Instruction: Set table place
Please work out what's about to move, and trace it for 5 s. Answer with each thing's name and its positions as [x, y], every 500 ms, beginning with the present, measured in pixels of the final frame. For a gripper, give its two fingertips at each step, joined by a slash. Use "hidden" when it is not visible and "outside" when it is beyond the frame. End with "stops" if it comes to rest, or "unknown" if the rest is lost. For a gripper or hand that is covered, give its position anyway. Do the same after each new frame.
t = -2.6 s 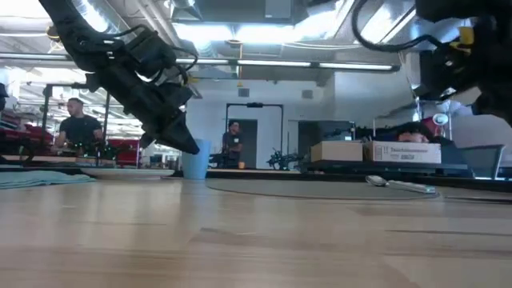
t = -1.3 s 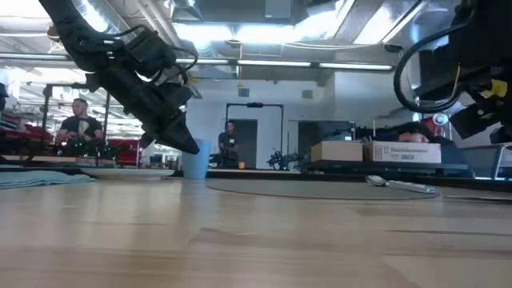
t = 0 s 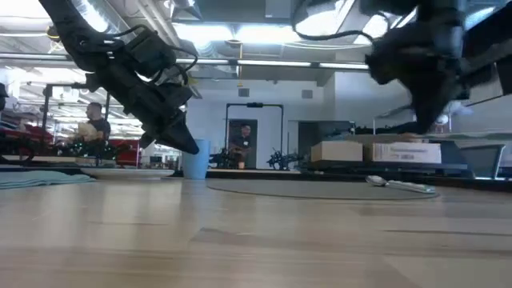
silver table knife: [438, 136] [394, 146] [379, 187] [379, 187] [379, 187] [379, 187] [378, 187] [373, 174] [387, 186] [390, 186] [393, 186]
right gripper: [421, 134]/[424, 133] [375, 144]/[381, 143] [363, 158]/[370, 158] [361, 168]/[369, 169] [367, 181]/[373, 181] [364, 185]/[371, 183] [361, 190]/[369, 185] [361, 175]/[366, 172] [362, 172]/[367, 170] [358, 172]/[364, 170] [354, 172]/[360, 171]

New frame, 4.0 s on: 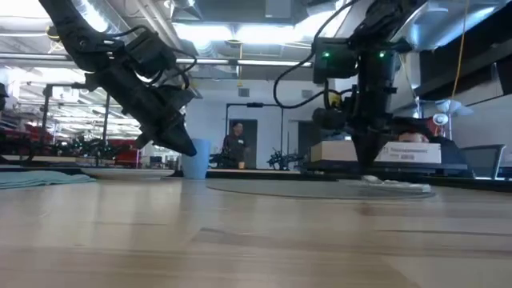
left gripper: [194, 157]/[196, 153] [193, 157]/[196, 153] [193, 157]/[196, 153] [192, 158]/[195, 155] [191, 159]/[194, 155] [191, 159]/[194, 155] [191, 159]/[194, 155] [191, 159]/[194, 155] [191, 159]/[194, 155] [191, 159]/[194, 155] [177, 168]/[181, 164]
right gripper: [362, 172]/[367, 170] [358, 172]/[364, 170] [354, 172]/[360, 171] [357, 177]/[362, 175] [380, 182]/[384, 181] [389, 184]/[394, 183] [385, 184]/[390, 183] [379, 185]/[384, 184] [365, 179]/[370, 178] [345, 169]/[350, 167] [310, 162]/[314, 161]

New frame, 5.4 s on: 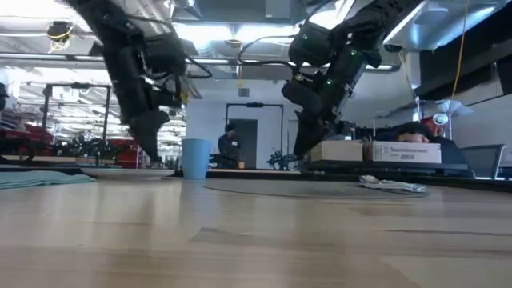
white patterned plate: [127, 174] [127, 174] [127, 174] [127, 174] [127, 174] [124, 172] [123, 161] [135, 155] [153, 162] [157, 175] [157, 176]
left gripper: [155, 162]/[158, 159] [145, 157]/[148, 155] [134, 159]/[137, 155] [123, 170]/[126, 161] [114, 179]/[117, 167] [112, 171]/[114, 165] [124, 151]/[126, 146] [148, 134]/[151, 131] [163, 126]/[166, 125] [154, 135]/[158, 134] [150, 151]/[154, 150]
right gripper: [294, 158]/[298, 158] [294, 157]/[298, 157] [293, 156]/[297, 156] [292, 155]/[296, 155] [291, 154]/[295, 154] [291, 154]/[295, 154] [293, 149]/[297, 150] [302, 129]/[306, 130] [312, 127]/[316, 128] stops

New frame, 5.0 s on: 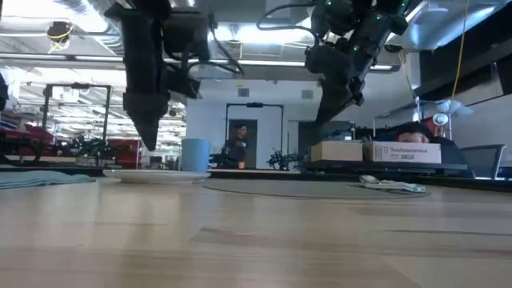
silver table knife: [390, 187] [390, 187] [390, 187] [390, 187] [390, 187] [391, 187] [399, 188] [406, 188] [408, 188] stops
white patterned plate: [157, 176] [157, 176] [157, 176] [157, 176] [163, 174] [175, 171] [204, 163] [234, 156] [241, 154] [248, 153] [253, 152]
round gray placemat: [316, 189] [316, 189] [316, 189] [316, 189] [316, 189] [318, 189] [325, 189] [333, 190] stops
silver spoon: [391, 184] [391, 184] [391, 184] [391, 184] [391, 184] [393, 184] [401, 184] [409, 185] [410, 185] stops
left gripper: [150, 151]/[154, 150] [146, 175]/[150, 169] [151, 180]/[153, 174] [151, 185]/[152, 172] [158, 179]/[159, 169] [173, 169]/[174, 163] [209, 152]/[211, 147] [245, 136]/[247, 132] [254, 132]/[257, 128] [263, 128]/[267, 125] [271, 126]/[274, 123]
right gripper: [314, 126]/[318, 126] [314, 124]/[318, 125] [314, 123]/[319, 124] [314, 122]/[319, 123] [314, 122]/[319, 123] [314, 122]/[319, 123] [315, 122]/[320, 123] [315, 121]/[320, 122] [327, 139]/[333, 141] [339, 157]/[345, 160] [347, 177]/[351, 180]

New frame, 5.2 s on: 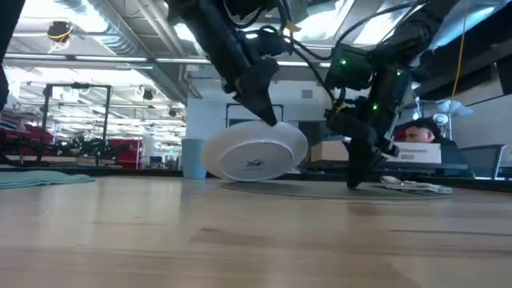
silver table knife: [412, 188] [404, 188] [404, 188] [404, 188] [407, 188] [410, 188] [410, 188] [410, 188] [410, 188] [404, 187] [391, 186]
white patterned plate: [254, 151] [257, 154] [257, 154] [258, 154] [258, 154] [261, 158] [265, 172] [269, 178] stops
round gray placemat: [336, 190] [329, 190] [329, 190] [329, 190] [331, 190] [334, 190] [334, 190] [334, 190] [334, 190] [329, 190] [322, 190]
silver spoon: [414, 185] [406, 185] [406, 185] [406, 185] [409, 185] [412, 185] [412, 185] [412, 185] [412, 185] [404, 184] [388, 184]
left gripper: [273, 126]/[276, 122] [280, 132]/[283, 127] [280, 132]/[283, 127] [280, 132]/[283, 127] [282, 133]/[285, 129] [283, 133]/[286, 128] [280, 134]/[284, 130] [261, 145]/[264, 141] [246, 154]/[250, 150] stops
right gripper: [349, 186]/[352, 189] [339, 186]/[343, 190] [337, 170]/[342, 173] [329, 147]/[334, 150] [330, 138]/[334, 141] [327, 138]/[333, 141] [327, 139]/[334, 144] [326, 147]/[336, 155] [320, 168]/[336, 179] [311, 173]/[323, 183] [306, 172]/[314, 178]

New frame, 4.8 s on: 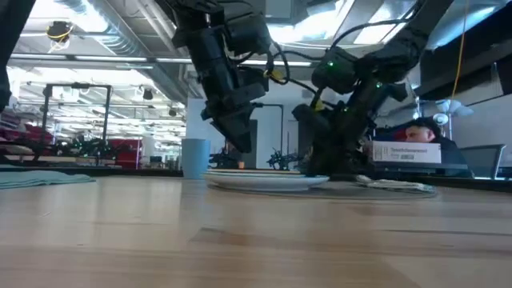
silver table knife: [394, 186] [386, 185] [390, 185] [394, 185] [398, 184] [402, 184] stops
white patterned plate: [266, 182] [266, 177] [275, 168] [282, 162] [288, 162] [294, 162] [302, 163] [312, 166] [322, 169] [329, 172] [333, 176]
round gray placemat: [323, 190] [320, 190] [326, 190] [332, 190] [337, 190] [342, 190] [346, 190] stops
silver spoon: [392, 184] [382, 183] [386, 183] [390, 183] [394, 183] [398, 183] stops
left gripper: [247, 154]/[250, 150] [249, 153]/[253, 150] [250, 153]/[254, 150] [250, 158]/[253, 154] [247, 167]/[251, 164] [245, 177]/[249, 173] [244, 183]/[248, 180] [246, 184]/[250, 180] stops
right gripper: [308, 176]/[317, 182] [303, 167]/[310, 170] [309, 150]/[315, 152] [315, 140]/[320, 142] [320, 141]/[325, 142] [324, 141]/[330, 142] [332, 144]/[337, 145] [344, 150]/[349, 150] [355, 155]/[361, 156] [364, 160]/[370, 160] [371, 163]/[378, 163]

